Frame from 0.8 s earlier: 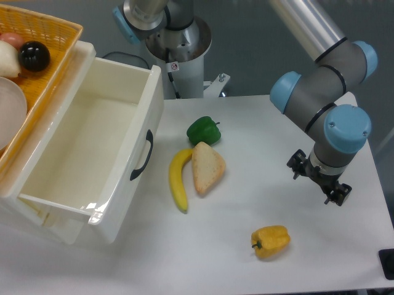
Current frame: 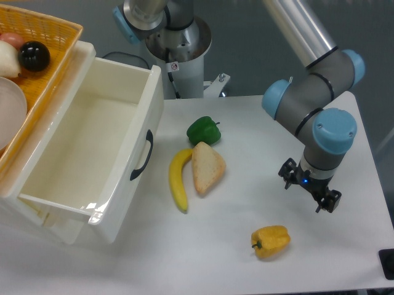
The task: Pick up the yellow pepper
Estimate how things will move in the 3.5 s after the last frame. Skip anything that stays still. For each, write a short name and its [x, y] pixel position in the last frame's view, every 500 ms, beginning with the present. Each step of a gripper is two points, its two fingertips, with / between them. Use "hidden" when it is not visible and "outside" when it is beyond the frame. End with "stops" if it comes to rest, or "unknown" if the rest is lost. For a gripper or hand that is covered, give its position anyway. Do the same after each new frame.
gripper: [317, 209]/[287, 187] [322, 222]/[292, 201] [297, 239]/[273, 212] [281, 244]/[259, 216] [282, 249]/[260, 221] [286, 252]/[263, 223] [282, 253]/[259, 225] [272, 254]/[256, 233]

